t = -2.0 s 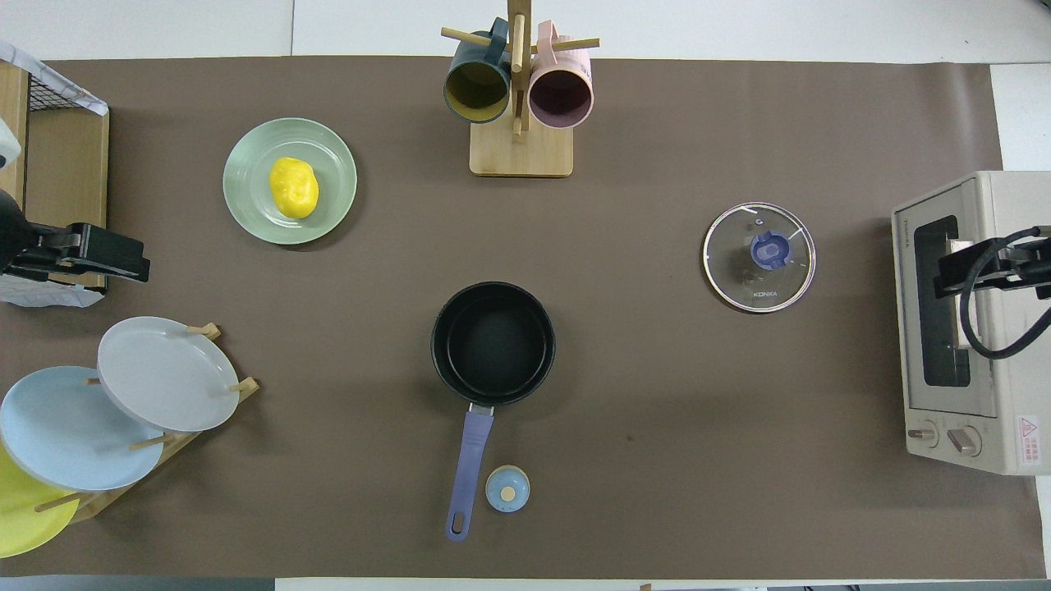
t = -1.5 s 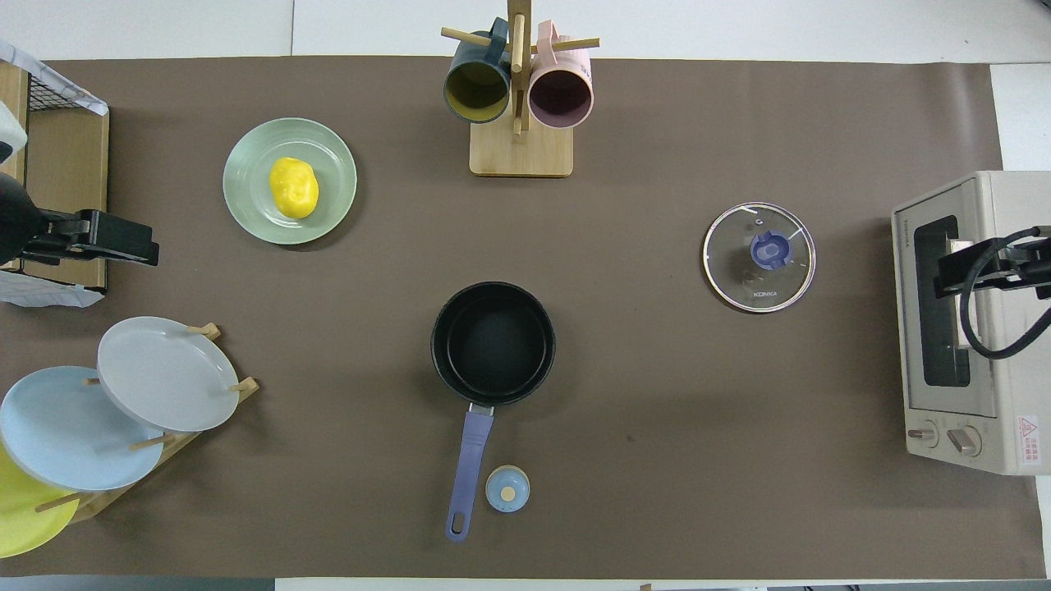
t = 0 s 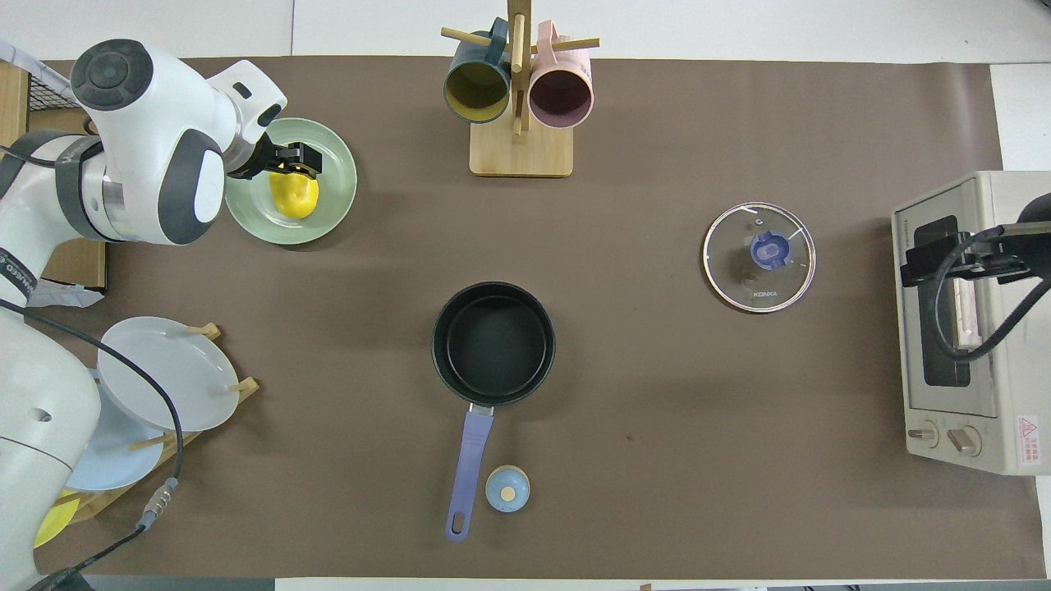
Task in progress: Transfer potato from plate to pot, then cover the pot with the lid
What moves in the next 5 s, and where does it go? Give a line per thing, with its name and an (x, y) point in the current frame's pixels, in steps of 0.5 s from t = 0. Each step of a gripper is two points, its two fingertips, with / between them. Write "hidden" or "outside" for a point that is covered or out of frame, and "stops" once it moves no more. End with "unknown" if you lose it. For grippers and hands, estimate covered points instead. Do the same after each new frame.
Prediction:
yellow potato: (294, 187) (294, 187) (291, 188) (280, 183) (307, 236) (459, 332) (483, 354) (489, 359) stops
glass lid with blue knob: (759, 258) (759, 258) (759, 258) (759, 258) (759, 258) (759, 258) (758, 258) (751, 256) (733, 251) (741, 260) (710, 267)
robot's left gripper: (309, 169)/(250, 170) (313, 171)/(255, 174) (309, 177)/(266, 179) (292, 157)/(250, 160) (339, 222)/(286, 232) (480, 310)/(433, 317) (498, 333)/(455, 338) (506, 338)/(465, 342) (517, 343)/(477, 346) (523, 335)/(463, 339) (445, 264)/(372, 272)
robot's right gripper: (994, 271)/(905, 274) (854, 256)/(782, 266) (803, 236)/(741, 248) (789, 241)/(733, 258) (795, 238)/(739, 254) (791, 242)/(746, 254) (786, 245)/(748, 255) (781, 241)/(742, 252) (762, 234)/(718, 245) (773, 240)/(724, 254) (770, 247)/(719, 259)

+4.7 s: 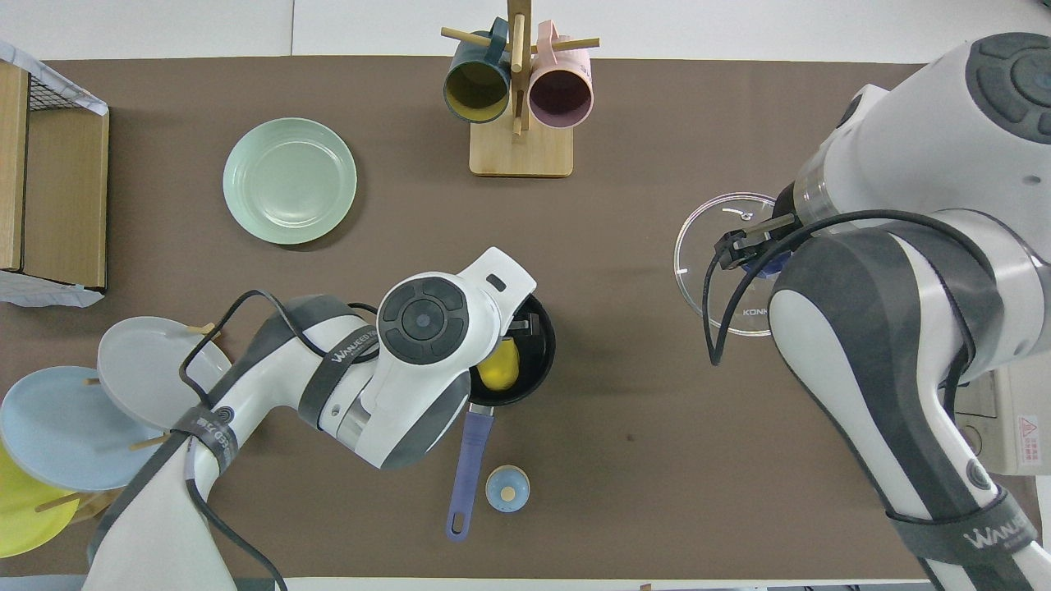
glass lid with blue knob: (746, 264) (685, 270) hidden hidden hidden hidden hidden hidden hidden hidden (493, 343)
robot's left gripper: (516, 324)/(454, 329) (371, 241)/(291, 249) (163, 237)/(75, 238) (157, 261)/(67, 260) (142, 264)/(49, 264) (141, 287)/(48, 288) stops
robot's right gripper: (782, 245)/(731, 259) (723, 254)/(670, 264) (551, 308)/(500, 312) (523, 318)/(476, 322) (510, 326)/(464, 328) (512, 331)/(466, 332) (512, 333)/(467, 334) (514, 338)/(470, 339) (516, 339)/(471, 339) (532, 327)/(466, 326) (652, 258)/(573, 255)

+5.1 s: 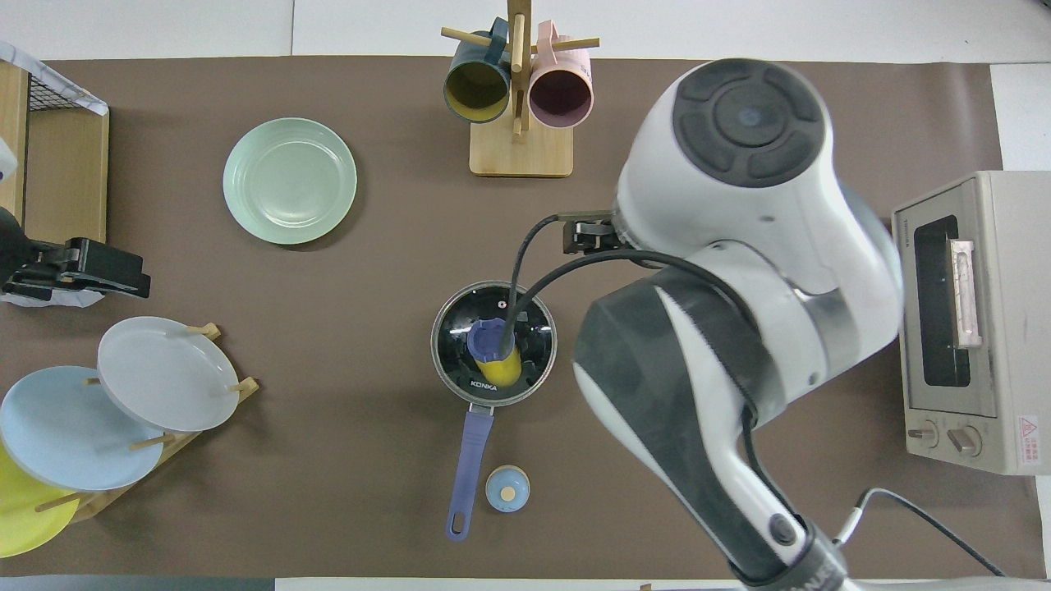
robot's right gripper: (677, 251)/(597, 249) (891, 244)/(801, 253) (928, 262)/(835, 271) (978, 273)/(887, 282) (986, 275)/(894, 284) (977, 280)/(886, 291) (990, 283)/(897, 292) (1014, 284)/(921, 289) (1020, 274)/(927, 279) (1013, 273)/(920, 278) (1011, 272)/(918, 278)

